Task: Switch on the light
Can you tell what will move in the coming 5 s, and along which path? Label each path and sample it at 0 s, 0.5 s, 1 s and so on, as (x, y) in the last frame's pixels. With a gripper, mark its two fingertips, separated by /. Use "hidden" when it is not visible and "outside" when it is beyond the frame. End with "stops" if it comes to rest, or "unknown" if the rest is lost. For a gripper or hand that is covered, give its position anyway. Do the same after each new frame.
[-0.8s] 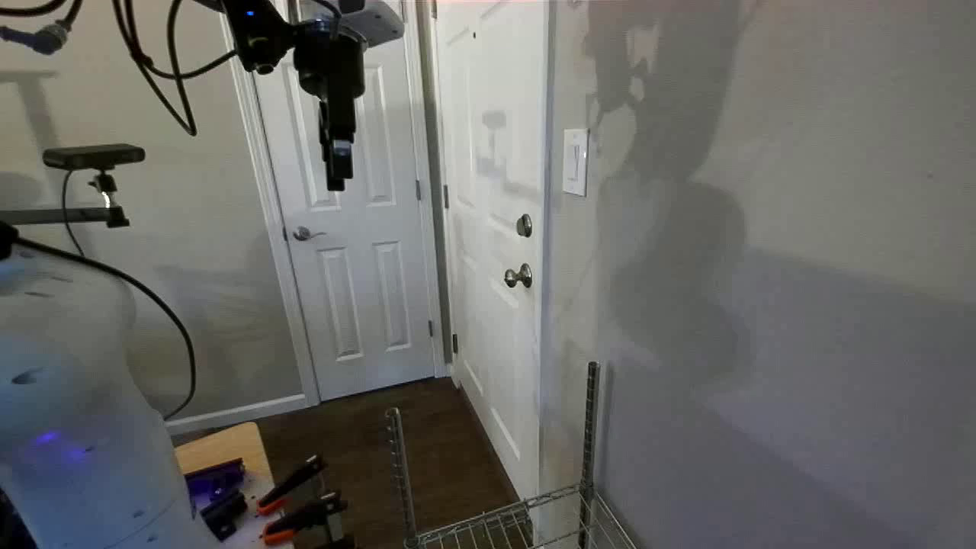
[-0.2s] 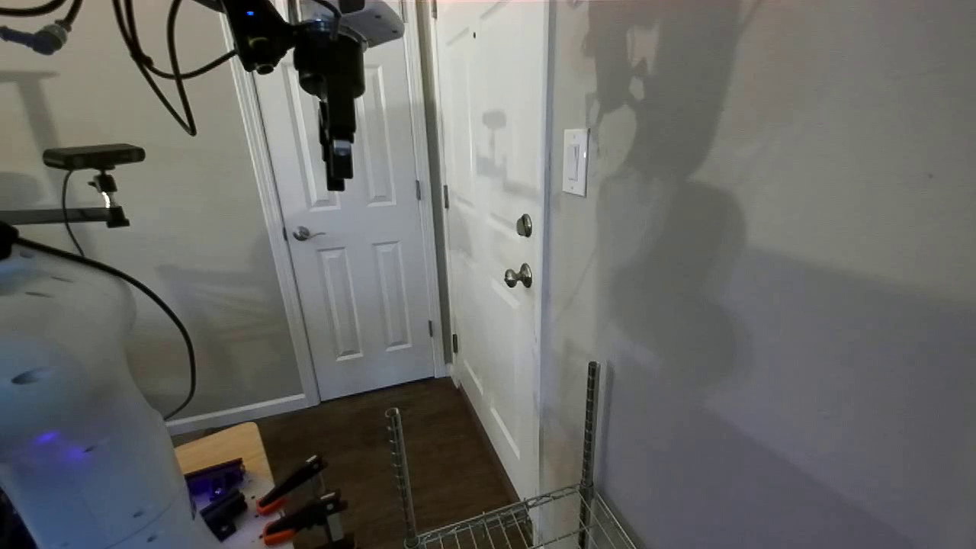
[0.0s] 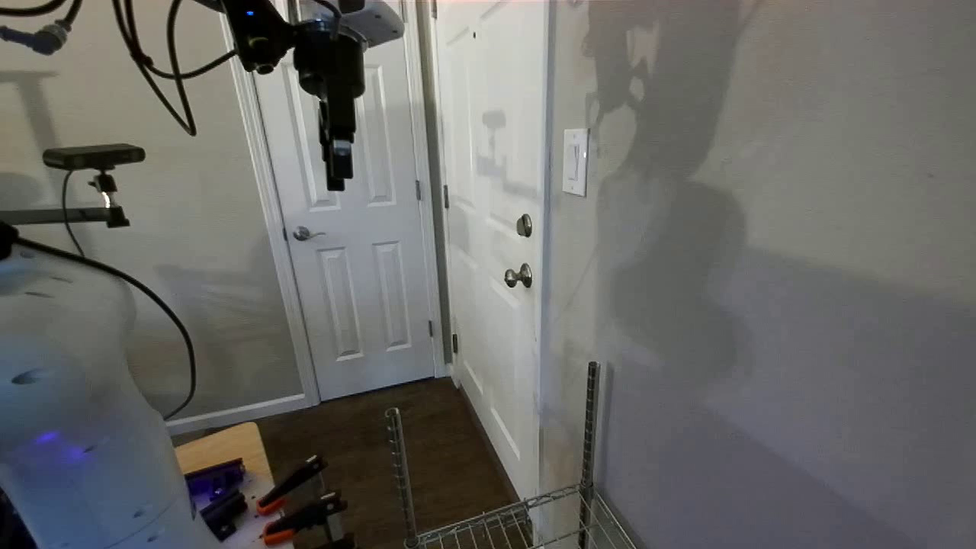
gripper: (343, 178)/(339, 191) (358, 179)/(351, 189) (394, 186)/(389, 188) (457, 205)/(457, 205) (483, 205)/(482, 205) (497, 202)/(496, 201) (508, 192)/(507, 192) (523, 171)/(521, 172) (530, 162)/(529, 162) (544, 149)/(542, 149) (559, 155)/(558, 155)

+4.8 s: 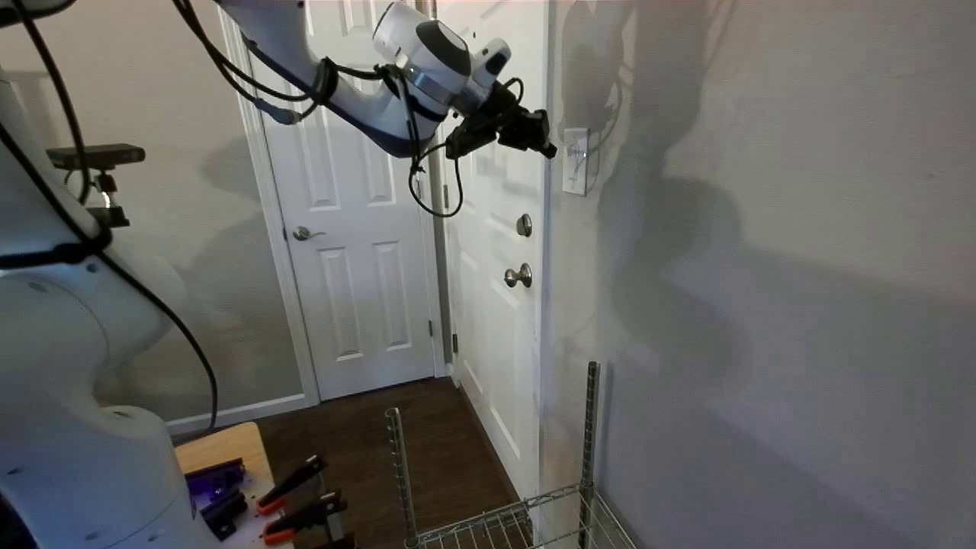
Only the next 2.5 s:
gripper: (555, 153)/(553, 154) (566, 155)/(564, 156) (573, 155)/(571, 156) (571, 157)/(570, 158) (533, 190)/(531, 190) (520, 200)/(519, 200)

